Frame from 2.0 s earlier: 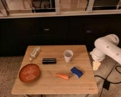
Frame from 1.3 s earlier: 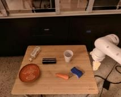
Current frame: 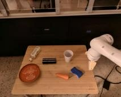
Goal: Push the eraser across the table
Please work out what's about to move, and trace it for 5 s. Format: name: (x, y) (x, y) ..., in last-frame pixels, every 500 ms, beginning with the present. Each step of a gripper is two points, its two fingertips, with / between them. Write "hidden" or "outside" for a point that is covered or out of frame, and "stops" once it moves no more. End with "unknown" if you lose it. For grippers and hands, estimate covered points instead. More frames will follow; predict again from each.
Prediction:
robot's right gripper: (89, 69)/(85, 56) (89, 69)/(85, 56) (89, 69)/(85, 56) (89, 69)/(85, 56) (89, 69)/(85, 56) (89, 69)/(85, 56) (89, 69)/(85, 56) (89, 69)/(85, 56) (85, 67)/(82, 59) (83, 68)/(80, 60) (80, 67)/(78, 63)

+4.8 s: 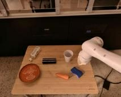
robot's right gripper: (80, 67)/(78, 63) (77, 68)/(75, 64) (74, 68)/(72, 65) (69, 69)/(67, 65) (67, 71)/(63, 63) (65, 69)/(63, 65) (60, 68)/(59, 65) (59, 69)/(57, 66) (56, 70)/(54, 66) (55, 69)/(53, 66) (54, 68)/(52, 65)

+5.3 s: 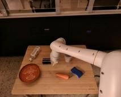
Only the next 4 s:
black eraser: (49, 61) (49, 61) (49, 61) (49, 61) (49, 60) (49, 58) (49, 56) (48, 54) (48, 53)
robot's right gripper: (53, 67)/(51, 64) (52, 68)/(52, 67) (50, 70)/(49, 69) (49, 67)/(48, 67) (48, 66)/(48, 65) (48, 63)/(48, 62) (50, 59)/(49, 59) (49, 57)/(49, 56) (48, 56)/(47, 55)

